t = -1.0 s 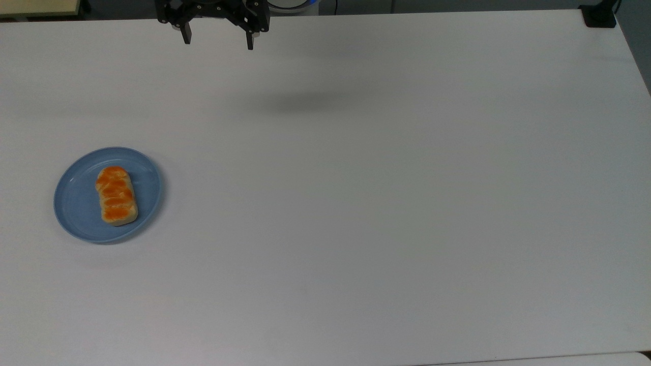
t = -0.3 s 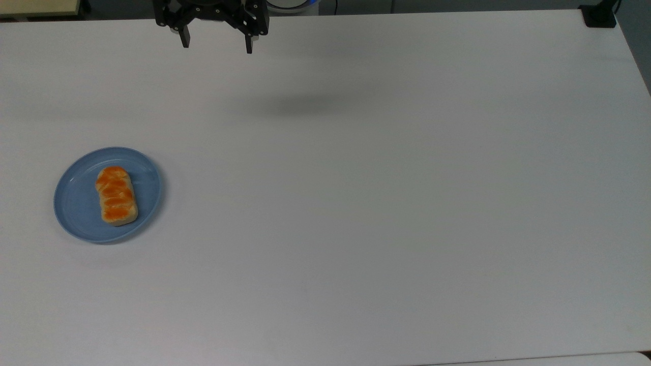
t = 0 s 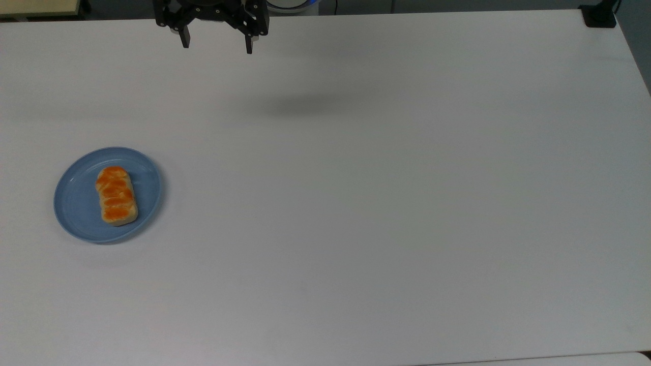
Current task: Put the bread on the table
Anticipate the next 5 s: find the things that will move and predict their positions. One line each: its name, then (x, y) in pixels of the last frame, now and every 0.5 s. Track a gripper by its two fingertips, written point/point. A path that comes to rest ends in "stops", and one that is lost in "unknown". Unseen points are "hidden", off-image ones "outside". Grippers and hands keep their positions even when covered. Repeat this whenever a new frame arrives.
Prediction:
golden bread loaf: (117, 196) (117, 196) (117, 196) (117, 196) (117, 196) (117, 196) (118, 197) (115, 196) (165, 198) (235, 202) (256, 201)
gripper: (190, 43)/(247, 49) (177, 69)/(233, 73) (104, 122)/(157, 128) (78, 161)/(128, 167) (79, 180)/(127, 185) (91, 190)/(134, 193) (105, 197)/(132, 199) (111, 200)/(119, 200) (143, 196)/(151, 196) (236, 202)/(248, 203) (224, 193)/(270, 197)

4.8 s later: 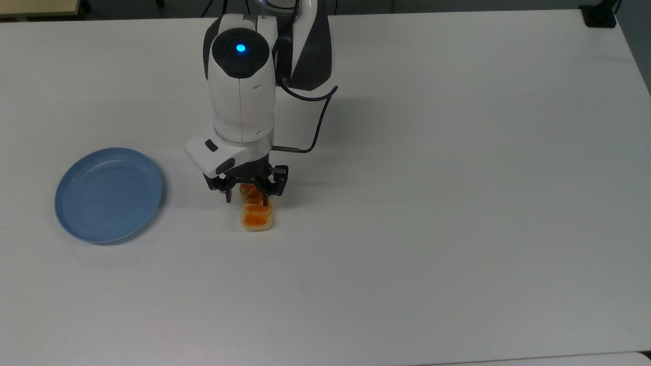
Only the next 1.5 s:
gripper: (231, 199)/(263, 201) (230, 169)/(280, 173) (223, 91)/(278, 97) (197, 35)/(254, 44)

